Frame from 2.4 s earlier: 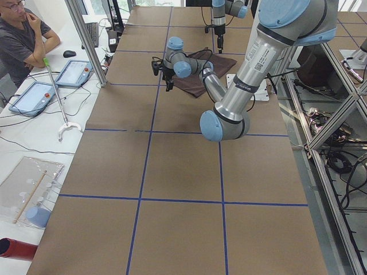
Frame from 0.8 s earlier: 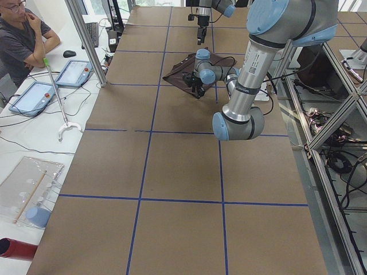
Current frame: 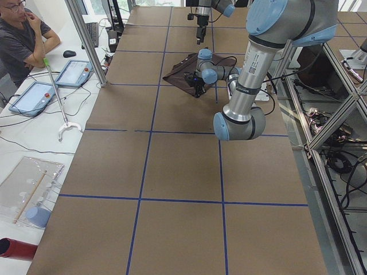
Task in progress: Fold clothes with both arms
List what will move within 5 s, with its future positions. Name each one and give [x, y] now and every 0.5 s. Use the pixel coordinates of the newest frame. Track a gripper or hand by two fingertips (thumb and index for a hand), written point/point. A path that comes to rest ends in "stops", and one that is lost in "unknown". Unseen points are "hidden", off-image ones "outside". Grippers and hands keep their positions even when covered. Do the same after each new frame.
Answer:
dark brown cloth: [199, 73] [196, 75] [193, 77] [185, 80] [176, 84] [173, 84] stops
robot's left gripper: [198, 97]/[196, 96] [194, 96]/[194, 96] [176, 98]/[176, 98] [153, 101]/[153, 101] [139, 95]/[139, 95] [134, 97]/[134, 95] [136, 99]/[136, 89] [147, 92]/[147, 81] [153, 89]/[152, 77] stops
robot's right gripper: [198, 45]/[201, 43] [197, 45]/[201, 43] [197, 45]/[200, 43] [195, 45]/[199, 43] [194, 46]/[197, 44] [192, 47]/[196, 45] [188, 53]/[191, 48] [188, 65]/[190, 58] [199, 73]/[200, 65] [203, 76]/[203, 67] [203, 75]/[203, 66]

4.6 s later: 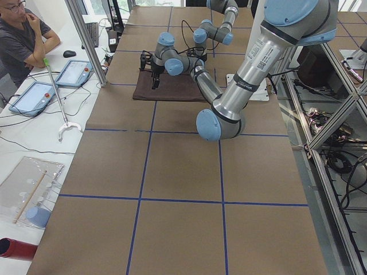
robot's left gripper: [153, 89]/[153, 78] [153, 89]/[153, 77] [156, 87]/[155, 76] [157, 87]/[157, 75] [158, 85]/[158, 73] [175, 90]/[173, 78] [202, 94]/[197, 84] [208, 98]/[202, 89] [207, 100]/[202, 91] [206, 100]/[201, 92] [206, 102]/[201, 94]
robot's right gripper: [203, 76]/[203, 67] [204, 75]/[204, 66] [203, 74]/[203, 65] [202, 68]/[202, 60] [200, 62]/[200, 54] [194, 59]/[194, 52] [194, 57]/[193, 51] stops

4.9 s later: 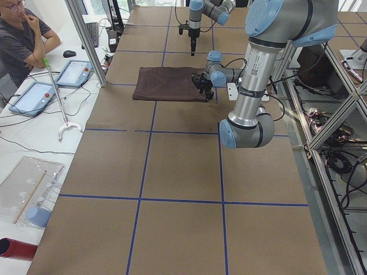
robot's left gripper: [206, 102]/[201, 94] [206, 102]/[202, 95] [206, 102]/[202, 95] [208, 102]/[203, 96] [206, 100]/[205, 98] [206, 97]/[206, 97] stops
robot's right gripper: [193, 56]/[192, 50] [193, 56]/[192, 50] [192, 56]/[192, 50] [192, 55]/[192, 49] [192, 55]/[192, 49] [192, 55]/[192, 49] [195, 58]/[198, 52] [200, 65]/[205, 59] [201, 73]/[206, 67] stops

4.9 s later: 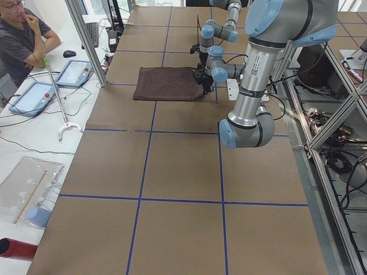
dark brown cloth: [171, 84] [171, 84] [171, 84] [171, 84] [171, 84] [171, 83] [171, 83] [184, 86] [186, 87] [183, 88] [179, 88]
robot's left gripper: [204, 94]/[204, 94] [204, 94]/[204, 94] [204, 94]/[204, 94] [204, 95]/[204, 94] [204, 95]/[204, 94] [204, 95]/[204, 94] [206, 91]/[206, 91] [221, 83]/[221, 82] [221, 77]/[221, 76] [192, 78]/[192, 77] [178, 85]/[178, 85]
robot's right gripper: [200, 75]/[205, 68] [200, 74]/[205, 68] [201, 74]/[205, 69] [201, 74]/[205, 69] [201, 74]/[203, 71] [200, 72]/[201, 72] [202, 71]/[202, 70] [208, 65]/[208, 65] [203, 63]/[203, 63] [184, 63]/[184, 63] [167, 67]/[168, 67]

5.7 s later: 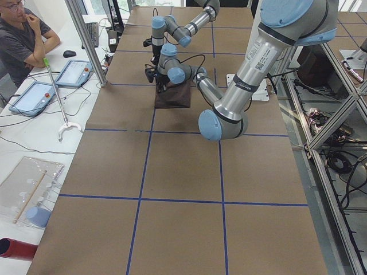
dark brown cloth: [173, 90] [170, 90] [167, 89] [166, 89] stops
robot's left gripper: [154, 95]/[154, 95] [130, 105]/[128, 97] [134, 101]/[131, 89] [139, 98]/[137, 86] [140, 99]/[137, 87] [140, 100]/[137, 88] [140, 101]/[138, 89] [140, 100]/[138, 88] [140, 99]/[138, 86] [140, 98]/[138, 85] [142, 97]/[142, 85]
robot's right gripper: [156, 70]/[157, 70] [143, 67]/[148, 64] [147, 67]/[153, 62] [169, 78]/[173, 71] [178, 83]/[179, 77] [178, 83]/[178, 79] [178, 81]/[178, 81] [172, 77]/[172, 77] [158, 69]/[158, 69] [150, 70]/[150, 66] [145, 59]/[146, 53]

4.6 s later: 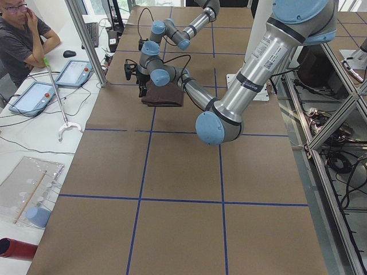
hand on the left: [28, 15]/[27, 9] [29, 16]/[28, 11] [30, 18]/[30, 12] [31, 18]/[30, 13] [35, 22]/[35, 17] [45, 32]/[48, 29] [48, 41]/[53, 41] [44, 49]/[47, 52] [47, 51]/[50, 58] [51, 54]/[54, 63] [53, 56]/[56, 66]
hand on the right: [29, 63]/[26, 66] [29, 63]/[26, 66] [29, 63]/[26, 66] [29, 63]/[26, 66] [29, 63]/[26, 67] [29, 63]/[27, 67] [33, 59]/[33, 63] [41, 48]/[44, 50] [46, 53]/[50, 56] [51, 58]/[55, 62] [53, 61]/[58, 65]
robot's left gripper: [140, 97]/[138, 85] [143, 99]/[143, 87] [134, 116]/[140, 104] [121, 154]/[135, 142] [137, 187]/[152, 172] [136, 200]/[150, 184] [141, 198]/[154, 181] [144, 200]/[156, 182] [153, 207]/[163, 188] [155, 208]/[163, 188] [156, 208]/[162, 188]
robot's right gripper: [149, 69]/[150, 65] [145, 53]/[146, 46] [159, 21]/[157, 15] [178, 2]/outside outside outside outside outside [184, 3]/outside [183, 7]/[184, 2] [182, 7]/[183, 3]

